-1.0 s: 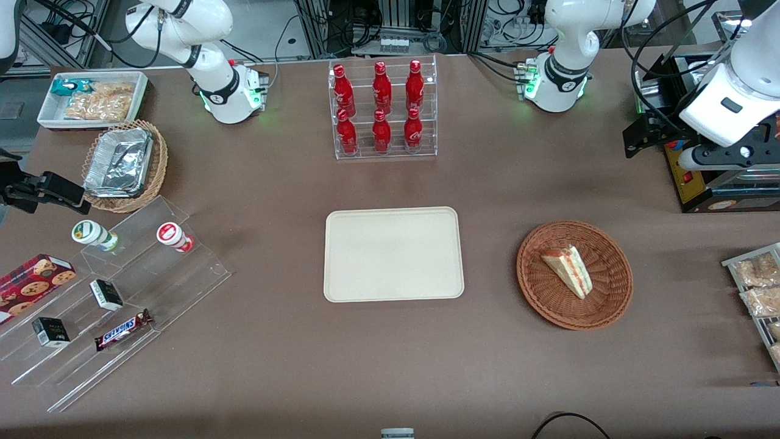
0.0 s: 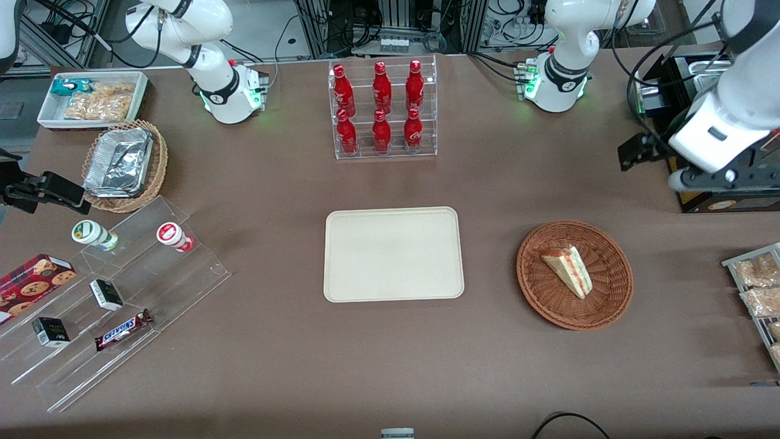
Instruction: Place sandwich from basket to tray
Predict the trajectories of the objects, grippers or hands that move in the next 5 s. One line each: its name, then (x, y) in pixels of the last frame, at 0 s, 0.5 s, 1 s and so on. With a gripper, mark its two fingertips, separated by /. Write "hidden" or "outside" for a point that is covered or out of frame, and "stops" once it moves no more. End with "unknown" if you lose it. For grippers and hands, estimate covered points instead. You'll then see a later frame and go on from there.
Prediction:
triangular sandwich: (568, 270) (568, 270) (568, 270) (568, 270) (568, 270) (568, 270) (559, 269) (512, 259) (433, 248) (413, 250) hidden
gripper: (624, 168)/(675, 166) (600, 228)/(639, 219) (582, 250)/(609, 229) (574, 267)/(599, 245) (565, 273)/(589, 251) (553, 273)/(577, 254) (559, 267)/(568, 261) (509, 244)/(515, 242) (433, 224)/(439, 224) (412, 230)/(418, 230) (401, 243)/(418, 241)

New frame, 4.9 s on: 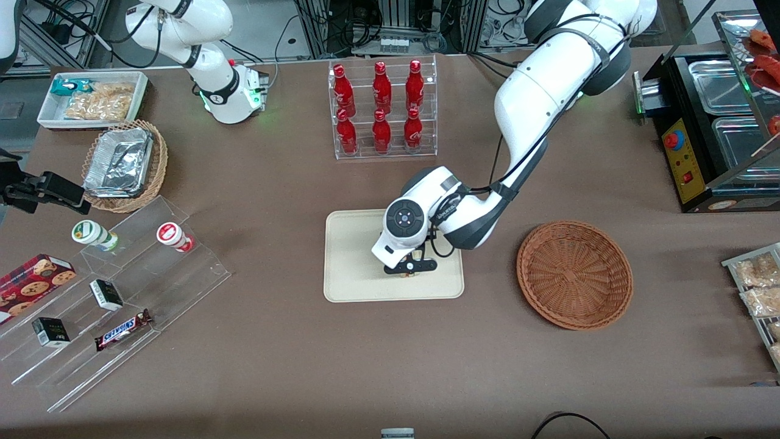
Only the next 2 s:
gripper: (402, 241)/(416, 239) (396, 246)/(432, 241) (478, 253)/(518, 245) (560, 222)/(605, 214) (618, 167)/(668, 159)

